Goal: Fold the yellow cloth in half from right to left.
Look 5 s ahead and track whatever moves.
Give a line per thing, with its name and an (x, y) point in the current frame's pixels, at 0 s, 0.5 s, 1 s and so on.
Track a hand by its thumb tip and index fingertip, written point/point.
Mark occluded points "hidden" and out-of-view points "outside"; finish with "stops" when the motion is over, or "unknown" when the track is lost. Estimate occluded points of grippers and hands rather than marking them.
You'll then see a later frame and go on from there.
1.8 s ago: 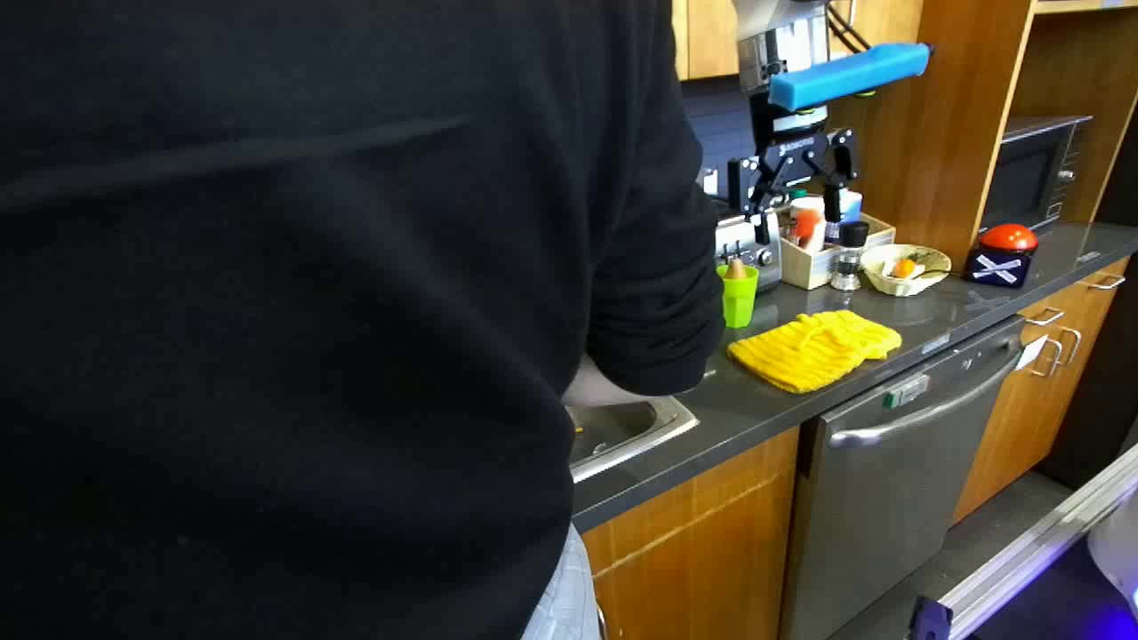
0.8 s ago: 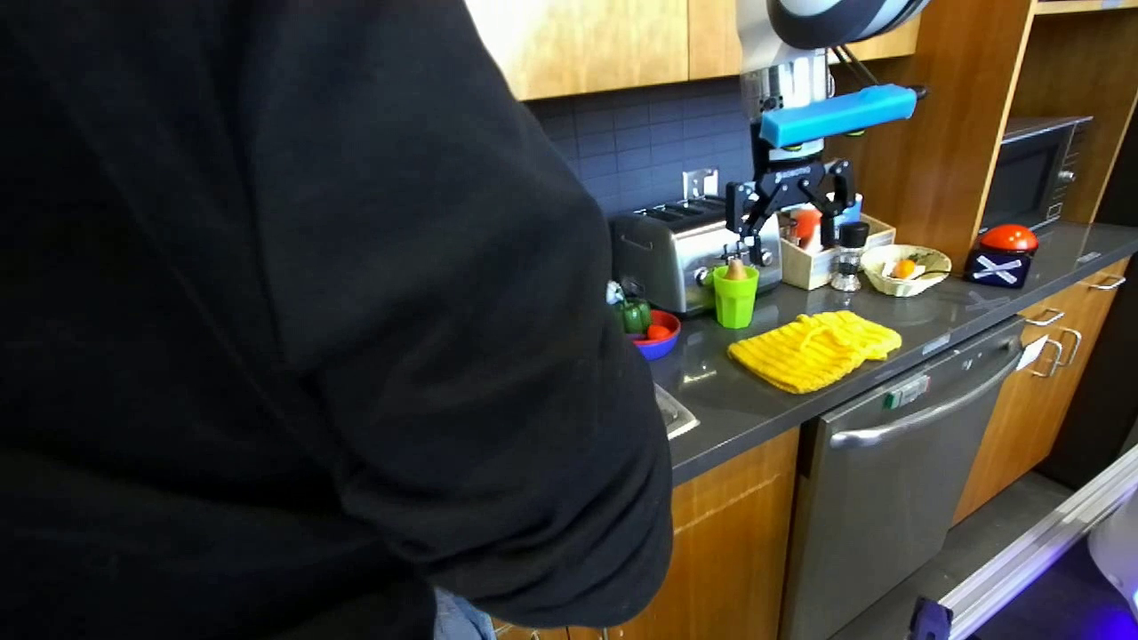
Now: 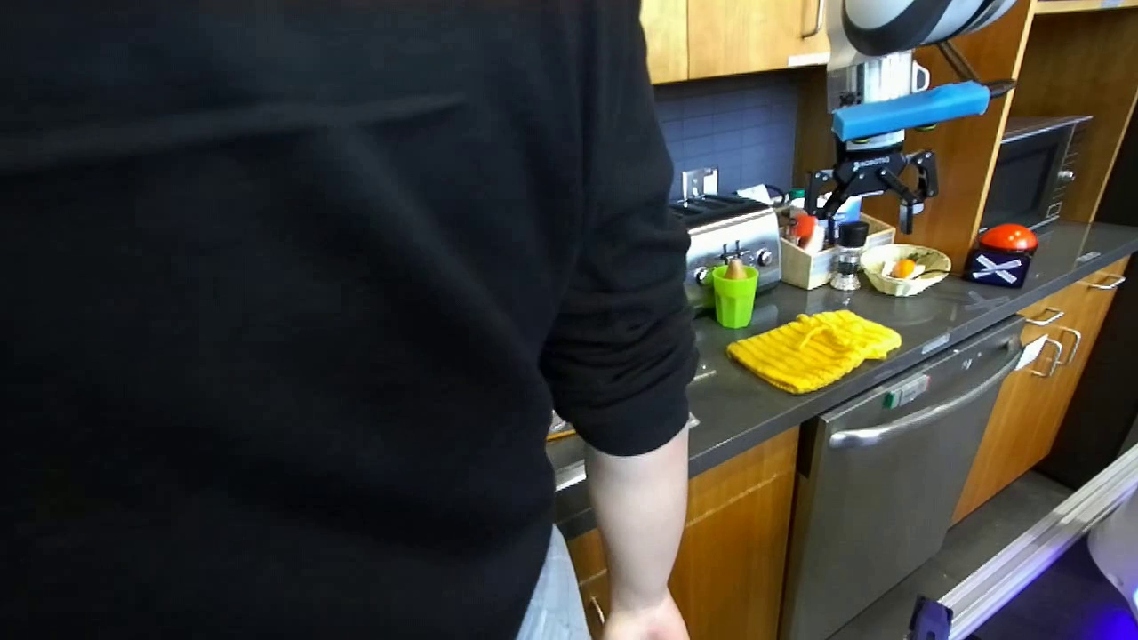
black coffee filter basket: hidden hidden hidden hidden hidden hidden hidden (212, 524) (212, 524) (207, 529) (167, 548)
hand with fleece sleeve on the left: outside outside outside outside outside outside outside (190, 514)/(200, 529) (212, 508)/(223, 519) (195, 516)/(211, 525) outside
hand with fleece sleeve on the right: outside outside outside outside outside outside (295, 512)/(325, 512) (216, 554)/(237, 562) (193, 563)/(213, 577) (189, 551)/(209, 570) (213, 549)/(238, 556)

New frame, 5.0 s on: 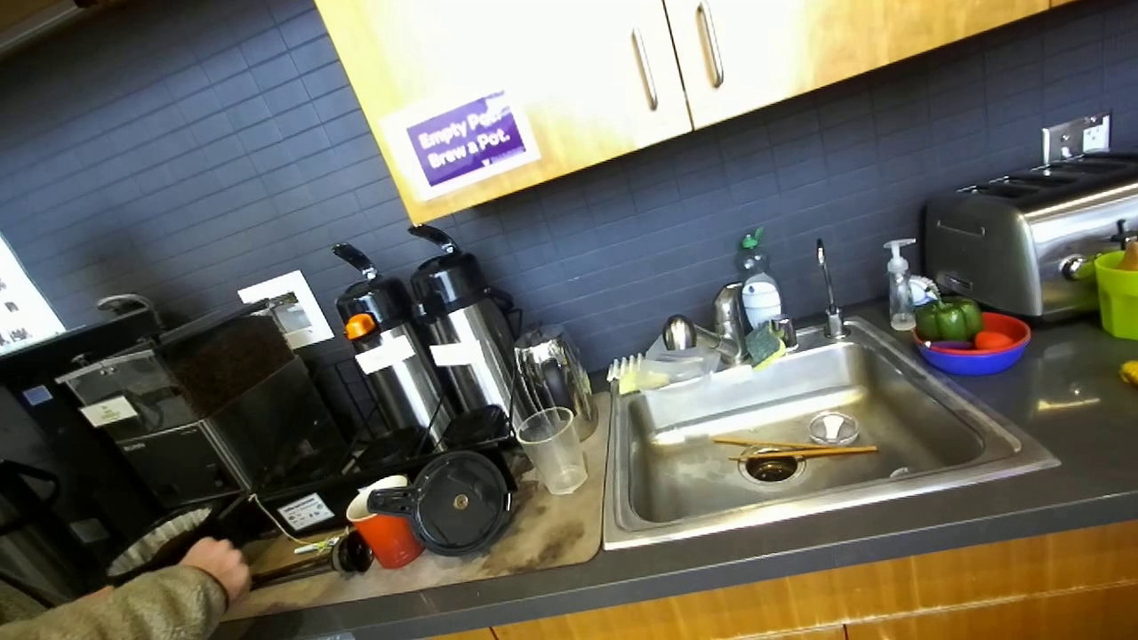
hand with fleece sleeve on the right: (213, 549)/(238, 556) (200, 501)/(227, 498) outside outside outside outside outside outside outside (64, 501)/(85, 508) (210, 498)/(228, 494)

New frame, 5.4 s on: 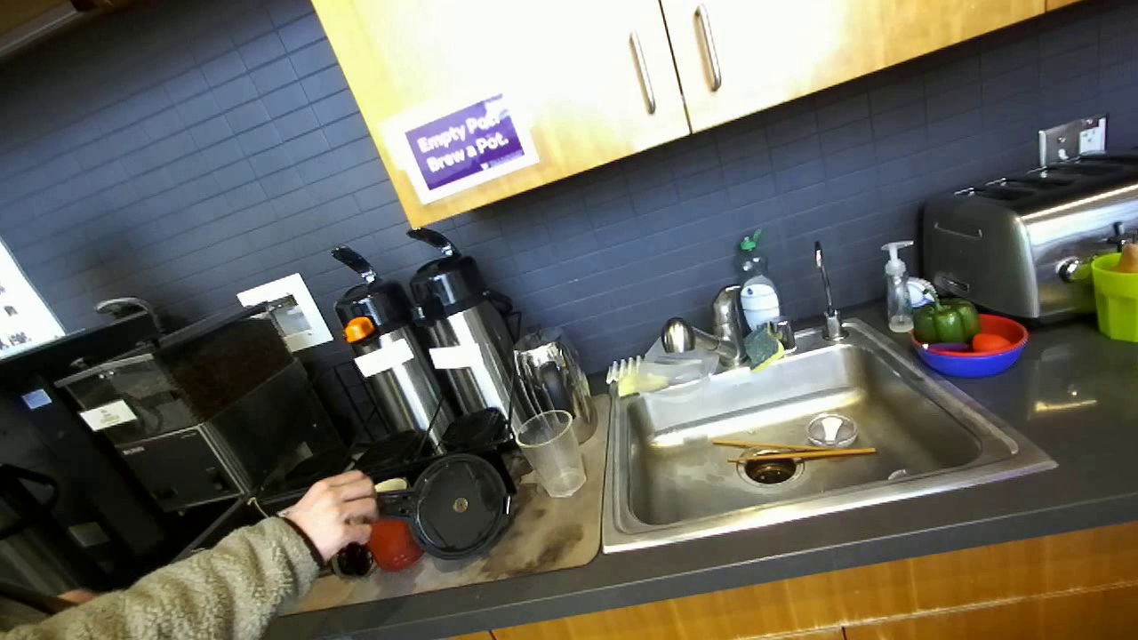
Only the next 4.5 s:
red mug: (386, 524) (386, 524) (402, 472) (419, 415) (436, 359) stops
black coffee dispenser pump lever: (432, 236) (432, 236) (432, 241) (431, 246) (430, 251) (430, 255) stops
hand with fleece sleeve on the left: (91, 592)/(110, 604) (318, 519)/(337, 531) (370, 462)/(372, 468) (410, 406)/(394, 407) (450, 350)/(416, 345) stops
hand with fleece sleeve on the right: (356, 494)/(370, 480) (377, 458)/(398, 440) (386, 391)/(406, 375) (394, 323)/(413, 308) (402, 254)/(420, 242) (404, 258)/(422, 246) (406, 260)/(425, 250) stops

